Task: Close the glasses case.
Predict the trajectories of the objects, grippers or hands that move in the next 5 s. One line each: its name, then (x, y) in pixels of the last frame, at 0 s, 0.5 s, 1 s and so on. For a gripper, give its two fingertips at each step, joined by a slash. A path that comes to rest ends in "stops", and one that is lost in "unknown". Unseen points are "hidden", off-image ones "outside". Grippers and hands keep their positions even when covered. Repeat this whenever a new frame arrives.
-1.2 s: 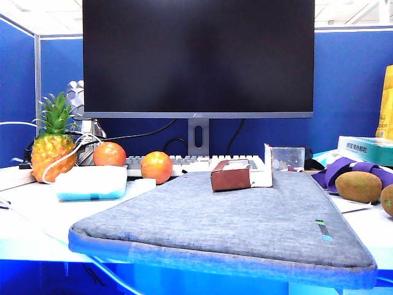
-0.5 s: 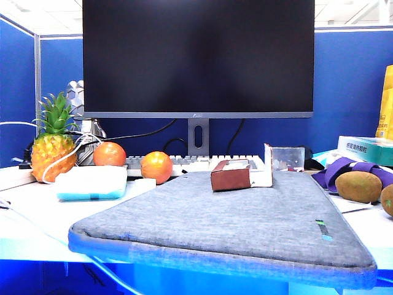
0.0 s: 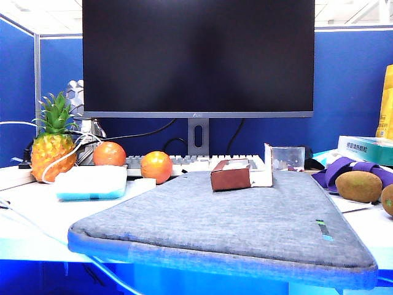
robot's left gripper: outside outside (10, 50)/(10, 50) (57, 62)/(58, 62) (77, 74)/(77, 74) (81, 75)/(81, 75) stops
robot's right gripper: outside (390, 39)/(390, 39) (320, 80)/(320, 80) (289, 127)/(289, 127) (272, 140)/(272, 140) (247, 132)/(247, 132) (252, 93)/(252, 93) (280, 138)/(280, 138) (251, 148)/(251, 148) (223, 132)/(223, 132) (281, 134)/(281, 134)

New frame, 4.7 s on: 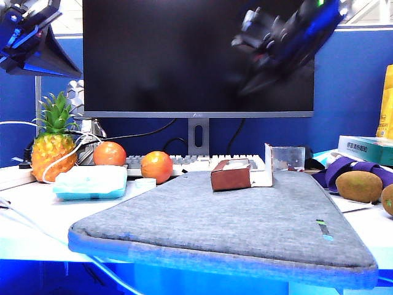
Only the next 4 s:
brown glasses case: (240, 173) (240, 173) (233, 173) (225, 175) stops
robot's left gripper: (81, 76)/(82, 76) (83, 76)/(83, 76) (107, 64)/(107, 64) (108, 61)/(108, 61) outside outside outside outside outside
robot's right gripper: (239, 98)/(239, 98) (284, 145)/(284, 145) (257, 161)/(257, 161) (221, 158)/(221, 158) (255, 2)/(255, 2) outside outside outside outside

